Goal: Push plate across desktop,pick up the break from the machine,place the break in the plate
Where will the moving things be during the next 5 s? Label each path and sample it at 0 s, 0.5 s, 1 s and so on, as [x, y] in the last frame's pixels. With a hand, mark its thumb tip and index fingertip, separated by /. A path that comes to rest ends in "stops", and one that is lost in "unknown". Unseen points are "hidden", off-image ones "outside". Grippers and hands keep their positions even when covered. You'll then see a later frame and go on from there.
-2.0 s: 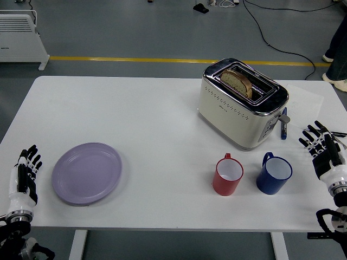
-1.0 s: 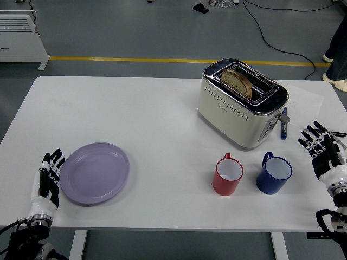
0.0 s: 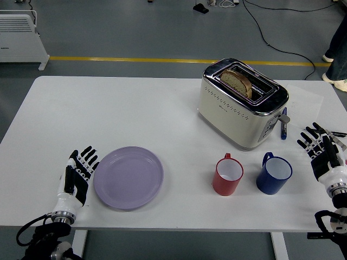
purple plate: [128, 178] [142, 181] [148, 184] stops
slice of bread: [235, 93] [235, 93] [235, 93] [235, 93] [235, 93] [235, 93] [235, 93] [236, 93] [235, 93] [232, 87] [217, 64]
left robot hand: [76, 151]/[91, 147] [95, 145]/[111, 142] [101, 137]/[118, 133] [58, 123]/[76, 117] [15, 121]/[33, 114] [15, 128]/[33, 121] [13, 128]/[31, 120] [12, 129]/[30, 122] stops
right robot hand: [324, 135]/[314, 123] [324, 135]/[313, 122] [323, 131]/[313, 118] [297, 101]/[292, 79] [245, 80]/[250, 52] [219, 81]/[219, 41] [227, 82]/[229, 49] [232, 86]/[235, 62] [229, 84]/[229, 66] [226, 74]/[226, 60] [206, 45]/[205, 32]

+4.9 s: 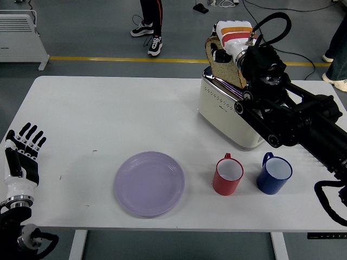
slice of bread: [226, 64] [183, 61] [146, 166] [155, 168] [162, 172] stops
left robot hand: [11, 131]/[29, 123] [14, 133]/[31, 126] [11, 134]/[29, 127] [3, 134]/[21, 126] [2, 134]/[20, 127] [1, 135]/[18, 128] [0, 135]/[15, 127] [0, 137]/[3, 131] [0, 136]/[0, 129] stops
right robot hand: [213, 46]/[213, 34] [175, 40]/[176, 26] [141, 143]/[141, 133] [154, 146]/[154, 137] [159, 152]/[159, 142] [149, 156]/[144, 129] [136, 125]/[133, 88] [221, 57]/[212, 26] [319, 78]/[309, 55] [345, 110]/[339, 92] [346, 119]/[346, 102]

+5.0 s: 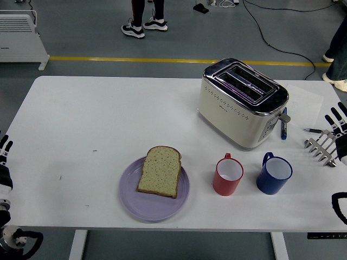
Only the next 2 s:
left robot hand: [0, 135]/[0, 129] [0, 136]/[2, 131] [0, 133]/[1, 131] [0, 132]/[9, 128] [0, 132]/[13, 128]

